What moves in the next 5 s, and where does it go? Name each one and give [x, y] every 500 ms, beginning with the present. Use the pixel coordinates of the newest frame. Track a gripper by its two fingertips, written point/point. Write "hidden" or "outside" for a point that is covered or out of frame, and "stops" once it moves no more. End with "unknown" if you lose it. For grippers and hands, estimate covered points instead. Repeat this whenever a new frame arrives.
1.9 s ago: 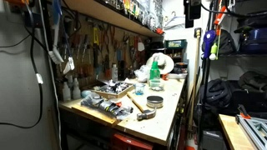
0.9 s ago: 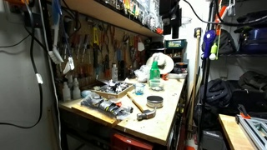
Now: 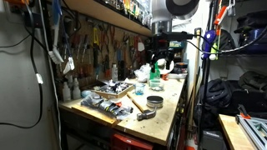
gripper: [168, 70]/[154, 73] [172, 77]/[159, 79] [172, 77]/[159, 79] [166, 82]/[154, 84] [160, 88]/[148, 90] [156, 92]/[143, 93] [152, 94]/[139, 95] [150, 94]/[139, 95] [149, 95]/[141, 96] stops

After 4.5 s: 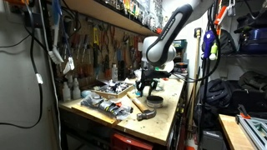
gripper: [149, 95]/[141, 96] [149, 95]/[141, 96] [148, 95]/[142, 96] [147, 95]/[143, 96] [147, 94]/[146, 94] [148, 89]/[147, 90] [151, 88]/[145, 90] [155, 89]/[144, 92] [151, 91]/[144, 93] [149, 92]/[145, 94] [148, 94]/[145, 95]

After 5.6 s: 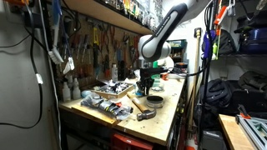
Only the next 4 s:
small metal screw: [144, 96] [145, 96] [145, 96] [146, 93] [145, 88] [141, 83] [140, 83] [140, 89] [140, 92]
gripper: [147, 94]/[144, 96] [146, 95]/[144, 96] [145, 95]/[145, 95] [149, 95]/[149, 95] [146, 88]/[146, 88] [142, 83]/[142, 83] [141, 83]/[141, 83] [143, 84]/[139, 84] [145, 81]/[135, 81]

